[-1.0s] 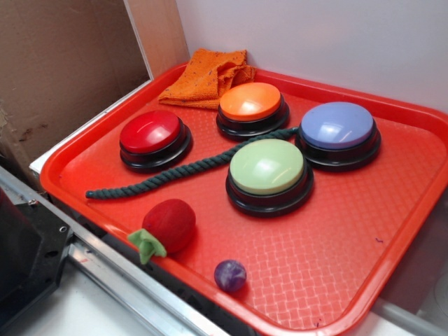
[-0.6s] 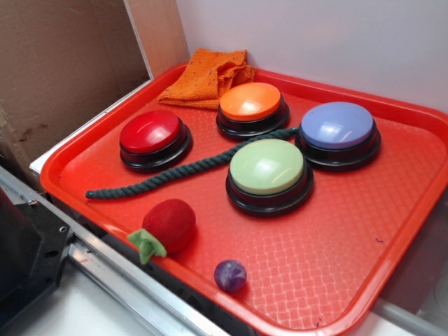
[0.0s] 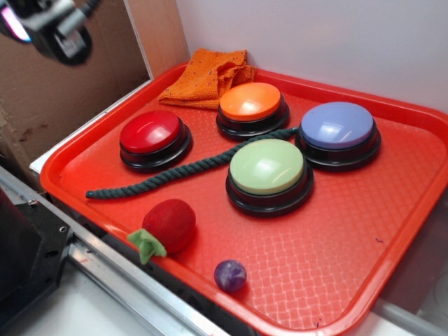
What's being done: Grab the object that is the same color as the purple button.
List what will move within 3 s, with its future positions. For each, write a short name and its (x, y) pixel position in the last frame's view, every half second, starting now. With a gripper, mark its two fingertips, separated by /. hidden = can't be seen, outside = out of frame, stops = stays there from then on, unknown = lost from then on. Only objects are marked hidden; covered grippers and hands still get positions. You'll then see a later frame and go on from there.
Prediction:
small purple ball: (230, 276) (230, 276) (230, 276) (230, 276) (230, 276) (230, 276) (212, 209)
robot's right gripper: (45, 41)/(83, 55) (143, 134)/(190, 154) (197, 217)/(246, 249) (218, 251)/(269, 288) (222, 264)/(272, 301) (228, 271)/(262, 294) (208, 201)/(240, 223)

